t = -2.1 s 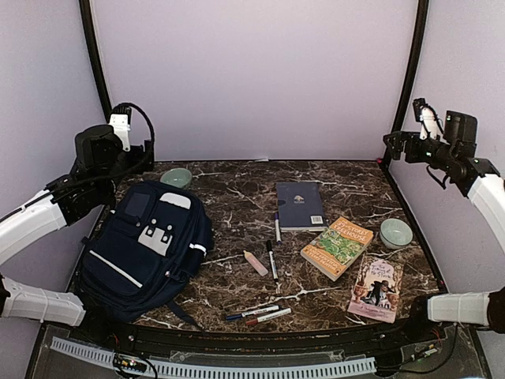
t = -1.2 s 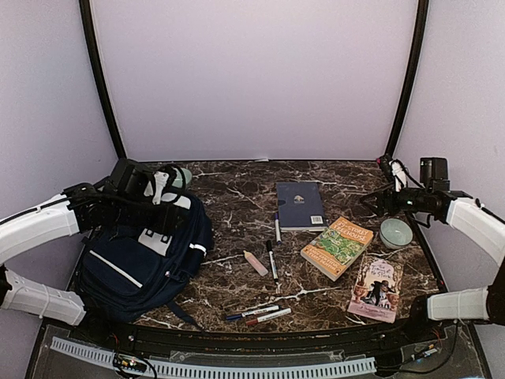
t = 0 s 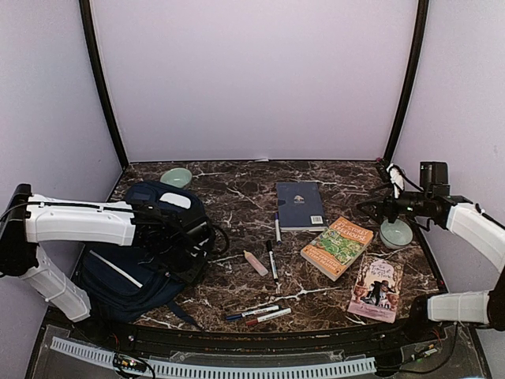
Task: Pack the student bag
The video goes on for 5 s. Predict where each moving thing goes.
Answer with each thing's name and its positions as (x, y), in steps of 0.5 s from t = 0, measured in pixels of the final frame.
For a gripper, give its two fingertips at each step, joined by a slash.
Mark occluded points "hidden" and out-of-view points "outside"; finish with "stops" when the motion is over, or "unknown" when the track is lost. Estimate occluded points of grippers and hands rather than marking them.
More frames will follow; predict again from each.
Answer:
navy backpack: (143, 249) (143, 249) (152, 251) (172, 253) (183, 253) (183, 253) (182, 253) (179, 250) stops
blue-capped white marker: (252, 313) (252, 313) (254, 312) (258, 312) (260, 312) (260, 312) (259, 311) (258, 304) stops
left gripper: (186, 282)/(196, 272) (185, 282)/(193, 276) (200, 275)/(204, 272) (232, 262)/(236, 258) (228, 258)/(238, 244) (174, 240)/(175, 222) (168, 261)/(170, 249) (182, 275)/(183, 263) (185, 273)/(192, 261) (216, 278)/(226, 267) (229, 275)/(236, 267)
right gripper: (368, 217)/(356, 205) (368, 218)/(356, 207) (368, 219)/(355, 208) (368, 219)/(355, 209) (359, 218)/(347, 209) (307, 214)/(295, 208) (255, 219)/(246, 215) (229, 203)/(225, 198) (250, 189)/(240, 184) (303, 205)/(291, 198) (317, 218)/(305, 211)

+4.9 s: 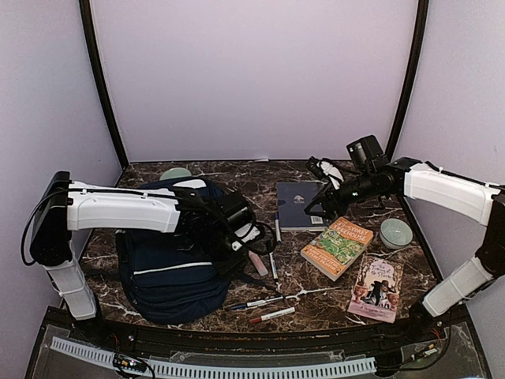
navy backpack: (178, 249) (178, 249) (173, 241) (168, 231) stops
orange Treehouse book: (337, 248) (337, 248) (337, 248) (337, 248) (337, 248) (337, 248) (337, 248) (328, 245) (315, 240) (308, 237) (307, 237)
dark blue notebook: (301, 206) (301, 206) (301, 206) (301, 206) (301, 206) (301, 206) (301, 206) (296, 202) (289, 197) (285, 194) (285, 194)
pale green bowl: (176, 178) (176, 178) (174, 176) (169, 168) stops
left gripper: (230, 275)/(238, 267) (215, 276)/(221, 272) (219, 262)/(223, 259) (223, 240)/(228, 235) (243, 232)/(253, 222) (292, 238)/(301, 229) (309, 243)/(315, 236) (308, 250)/(312, 241) (305, 256)/(307, 244) (300, 253)/(298, 240) (298, 235)/(292, 225)
right gripper: (317, 217)/(305, 211) (317, 221)/(305, 215) (316, 221)/(303, 216) (317, 220)/(304, 215) (327, 215)/(317, 209) (355, 239)/(346, 233) (364, 248)/(356, 242) (355, 248)/(348, 240) (342, 245)/(336, 237) (334, 243)/(328, 235) (334, 243)/(328, 235)

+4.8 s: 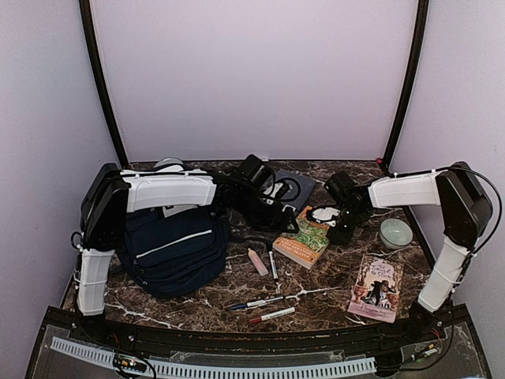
orange Treehouse book: (307, 237) (307, 237) (312, 241) (312, 240) (312, 240) (313, 240) (314, 240) (315, 240) (316, 233) (301, 205) (282, 182)
left gripper: (297, 233)/(292, 221) (298, 238)/(293, 229) (305, 253)/(302, 241) (302, 250)/(299, 240) (301, 245)/(297, 240) (304, 241)/(298, 241) (310, 238)/(301, 243) (310, 239)/(303, 245) (309, 235)/(304, 240) (294, 210)/(290, 214) (274, 189)/(271, 191)
right gripper: (334, 243)/(328, 235) (334, 243)/(328, 235) (338, 244)/(332, 236) (340, 233)/(334, 228) (336, 232)/(334, 227) (329, 242)/(334, 235) (331, 242)/(335, 235) (331, 242)/(335, 235) (341, 225)/(339, 219) (340, 191)/(334, 185) (314, 168)/(314, 166)

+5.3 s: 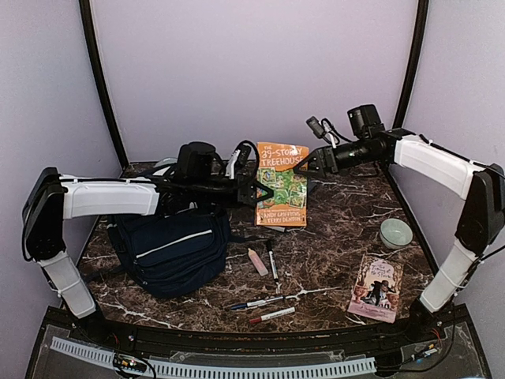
orange Treehouse book: (282, 185) (282, 175) (282, 168) (281, 170) (286, 178) (294, 187) (295, 188) (295, 187) (294, 189) (284, 202) (252, 231)
left gripper: (273, 193)/(270, 195) (273, 186)/(270, 188) (272, 181)/(269, 183) (271, 181)/(266, 183) (242, 199)/(242, 195) (201, 234)/(212, 224) (198, 259)/(208, 252) (205, 263)/(213, 258) (207, 256)/(211, 253) (200, 235)/(204, 231) (188, 219)/(191, 216)
right gripper: (294, 170)/(301, 174) (293, 178)/(298, 178) (295, 174)/(299, 175) (295, 173)/(299, 174) (299, 181)/(303, 182) (305, 190)/(309, 191) (305, 191)/(309, 192) (305, 190)/(309, 191) (305, 191)/(309, 192) (295, 203)/(298, 204) (261, 228)/(265, 229)

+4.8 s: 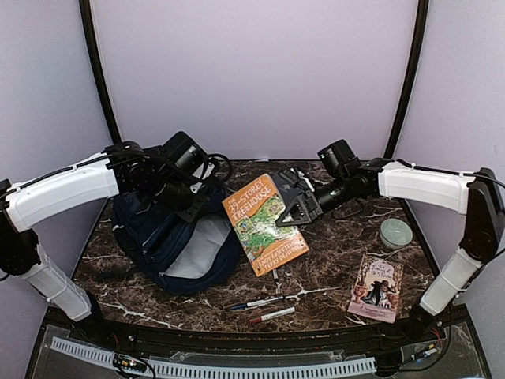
orange Treehouse book: (265, 225) (222, 245) (203, 249) (194, 243) (190, 240) (188, 243) (187, 246) (185, 246) (182, 240) (179, 218) hidden
left gripper: (190, 220)/(193, 216) (184, 217)/(187, 214) (183, 217)/(186, 214) (183, 217)/(186, 214) (178, 218)/(181, 215) (173, 222)/(176, 219) (172, 223)/(175, 220) (172, 223)/(175, 220) (172, 223)/(175, 220) (173, 222)/(176, 218) (175, 228)/(178, 225)
right gripper: (276, 223)/(280, 224) (229, 238)/(232, 239) (208, 242)/(212, 242) (198, 236)/(202, 237) (195, 231)/(199, 233) (218, 230)/(219, 221) (215, 256)/(211, 253) (203, 270)/(198, 265) (191, 272)/(186, 267) (186, 246)/(182, 241) (213, 255)/(209, 251)

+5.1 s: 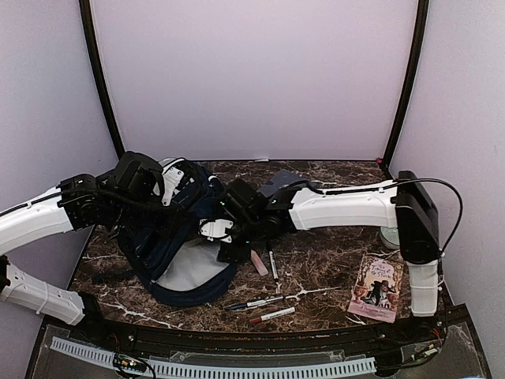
pink paperback book: (376, 288) (376, 288) (376, 288) (376, 288) (375, 288) (348, 269) (327, 252) (321, 248) (321, 248) (319, 246) (317, 244)
left gripper: (175, 231)/(178, 227) (183, 250)/(188, 246) (197, 257)/(207, 248) (224, 258)/(236, 246) (256, 276)/(270, 265) (266, 280)/(279, 269) (273, 270)/(285, 258) (288, 252)/(298, 241) (296, 247)/(305, 238) (300, 246)/(302, 243) (303, 242)/(298, 246)
right gripper: (222, 260)/(217, 256) (288, 270)/(280, 267) (350, 273)/(342, 270) (387, 296)/(381, 292) (395, 301)/(393, 295) (370, 282)/(367, 275) (357, 256)/(353, 249) (352, 243)/(346, 238) (348, 249)/(342, 244) (345, 251)/(340, 246) (342, 248)/(337, 242)

